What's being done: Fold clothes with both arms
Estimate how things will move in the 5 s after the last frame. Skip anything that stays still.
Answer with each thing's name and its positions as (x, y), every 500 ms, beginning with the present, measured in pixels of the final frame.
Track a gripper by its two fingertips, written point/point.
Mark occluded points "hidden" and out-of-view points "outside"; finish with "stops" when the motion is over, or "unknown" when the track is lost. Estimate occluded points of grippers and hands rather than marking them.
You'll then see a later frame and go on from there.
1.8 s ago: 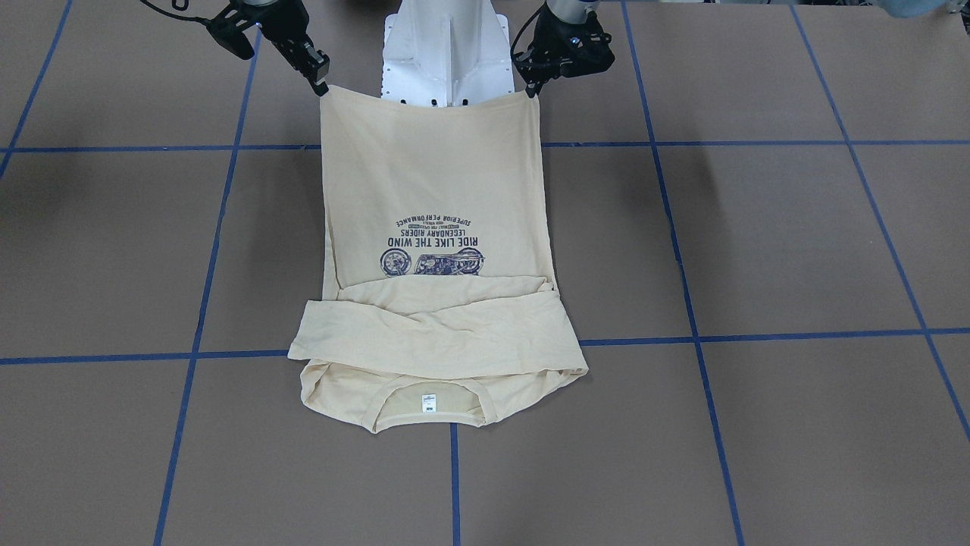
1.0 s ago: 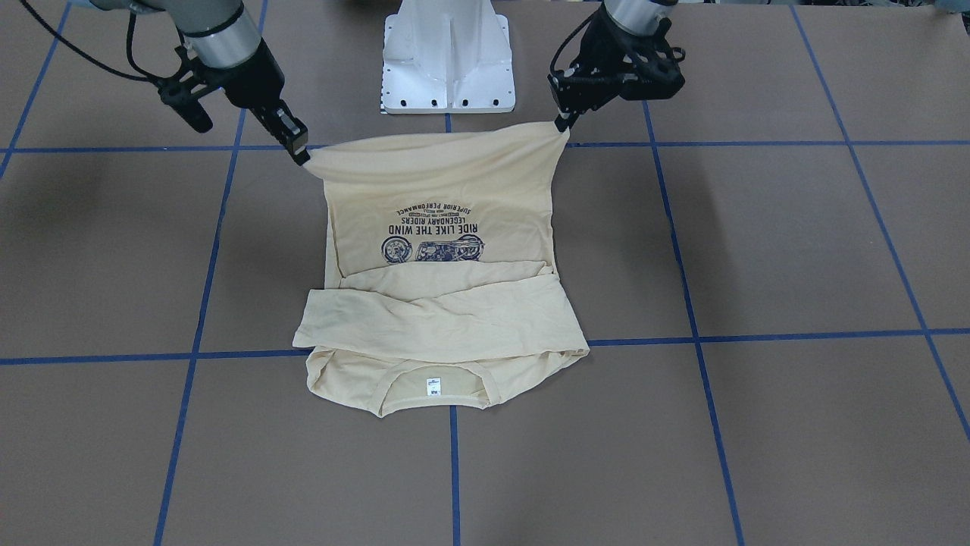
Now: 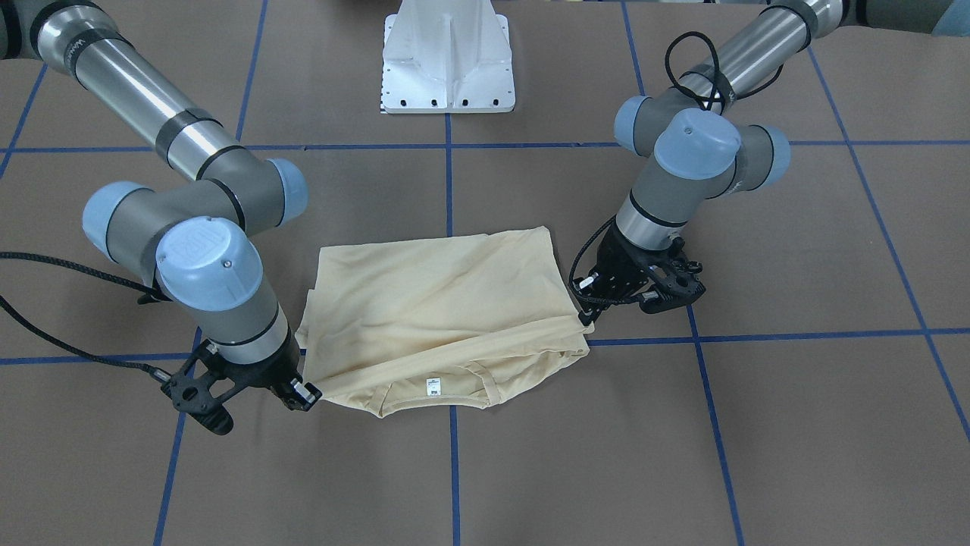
robot's left gripper: (585, 321)/(584, 322) (585, 358)/(584, 359) (602, 367)/(600, 367) (619, 362)/(593, 368) (621, 346)/(593, 350) (636, 325)/(607, 327) stops
robot's right gripper: (295, 402)/(295, 402) (305, 418)/(305, 418) (315, 416)/(315, 416) (326, 420)/(311, 411) (338, 390)/(297, 361) (331, 298)/(302, 274) (336, 270)/(311, 246) (350, 260)/(326, 239) (342, 263)/(325, 247) (339, 265)/(324, 250) (334, 258)/(333, 256)

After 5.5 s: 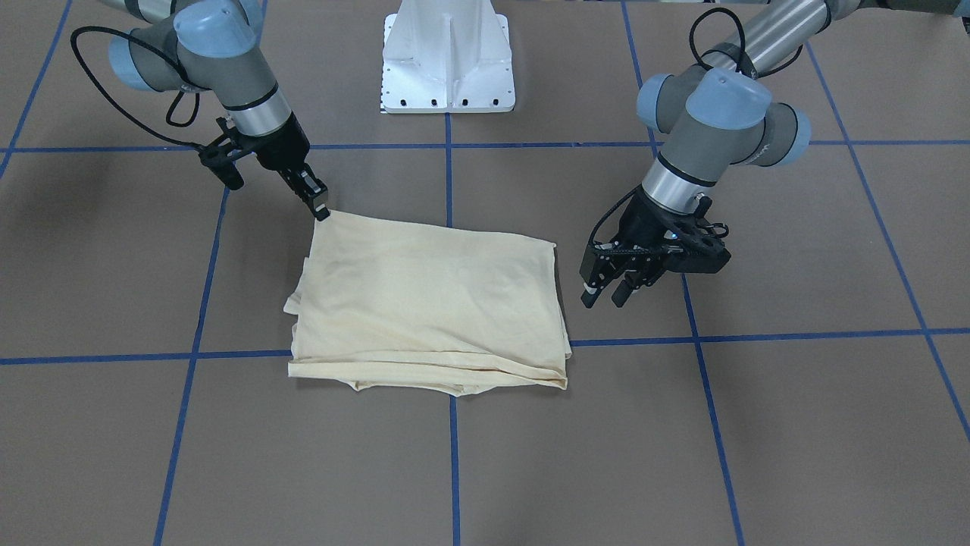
cream T-shirt: (426, 303) (413, 262) (400, 220) (397, 212) (397, 212) (397, 212) (397, 212) (405, 217) (453, 248) (488, 270) (488, 270)
robot's left gripper: (616, 306)/(587, 306) (569, 233)/(538, 228) (548, 165)/(505, 158) (536, 177)/(497, 177) (527, 205)/(492, 206) (526, 215)/(496, 217) (525, 219)/(500, 221) (515, 223)/(513, 223) (549, 267)/(548, 267) (608, 344)/(594, 345) (605, 329)/(563, 327)
robot's right gripper: (325, 220)/(324, 219) (352, 111)/(351, 111) (362, 83)/(340, 73) (360, 160)/(329, 141) (362, 206)/(332, 184) (364, 216)/(334, 194) (363, 217)/(334, 195) (361, 222)/(331, 199) (359, 224)/(330, 201) (374, 212)/(344, 191) (413, 181)/(384, 162)

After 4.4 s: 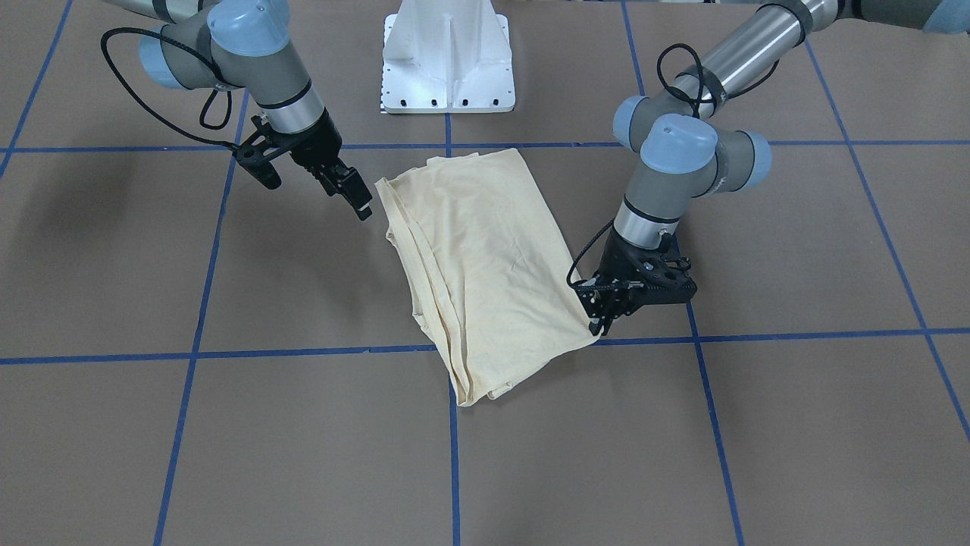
cream T-shirt: (488, 270) (488, 270) (488, 270) (488, 270) (488, 270) (488, 270) (486, 266) (484, 263) (482, 258) (477, 244) (477, 244)
robot's left gripper: (598, 331)/(593, 331) (605, 339)/(568, 339) (612, 308)/(569, 305) (614, 304)/(571, 301) (616, 305)/(574, 303) (617, 302)/(574, 300) (636, 268)/(594, 264) (639, 259)/(597, 255) (607, 233)/(570, 233) (569, 164)/(541, 171) (528, 116)/(507, 127)
robot's right gripper: (366, 217)/(337, 195) (405, 190)/(375, 171) (418, 176)/(395, 153) (420, 189)/(401, 165) (421, 200)/(405, 177) (424, 199)/(410, 180) (428, 194)/(421, 184) (420, 190)/(419, 189) (423, 169)/(422, 168) (424, 153)/(424, 152) (424, 154)/(423, 153)

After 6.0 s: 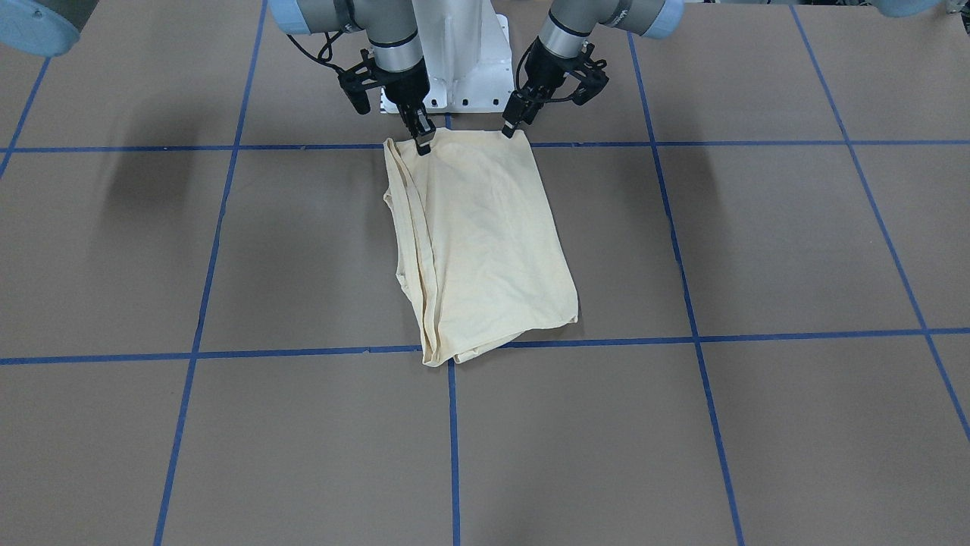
cream T-shirt: (477, 244) (477, 244) (477, 244) (477, 239) (481, 252) (485, 271) (490, 290) (495, 302) stops
robot's left gripper: (526, 124)/(506, 137) (522, 129)/(507, 139) (513, 134)/(511, 136) (506, 114)/(505, 114) (531, 139)/(530, 139) (550, 220)/(549, 220) (582, 274)/(581, 275) (595, 301)/(594, 301) (624, 309)/(600, 322) (640, 298)/(601, 310) (717, 274)/(668, 266)
robot's right gripper: (424, 154)/(424, 153) (424, 154)/(423, 153) (424, 153)/(423, 152) (423, 153)/(422, 152) (423, 178)/(423, 177) (439, 261)/(438, 259) (458, 315)/(456, 314) (466, 344)/(464, 341) (475, 382)/(446, 345) (428, 408)/(390, 368) (285, 407)/(240, 377)

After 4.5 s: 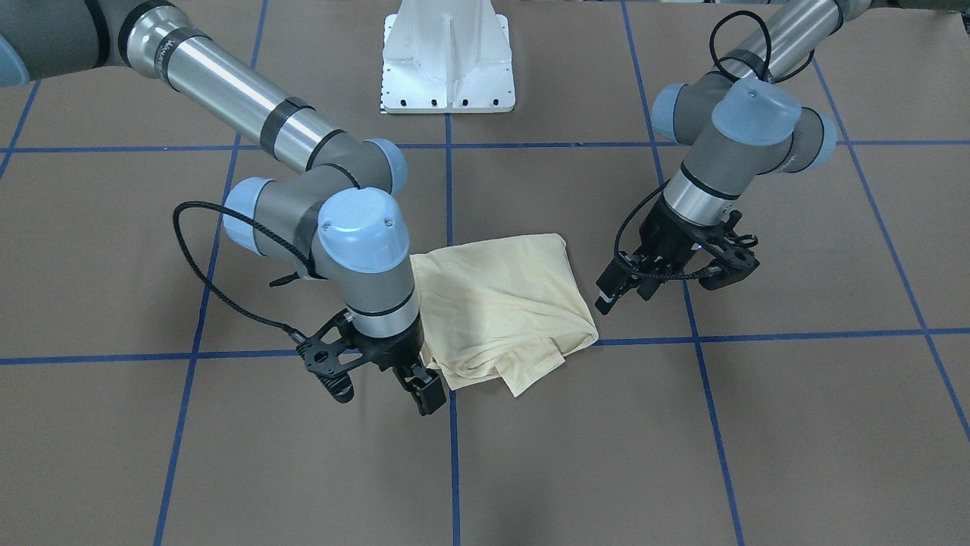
robot's left gripper: (640, 298)/(601, 310) (719, 274)/(669, 265) (881, 267)/(820, 245) outside/(960, 246) outside outside outside outside outside stops
robot's right gripper: (426, 408)/(388, 368) (283, 407)/(237, 377) (74, 377)/(18, 368) outside outside outside outside outside outside outside outside

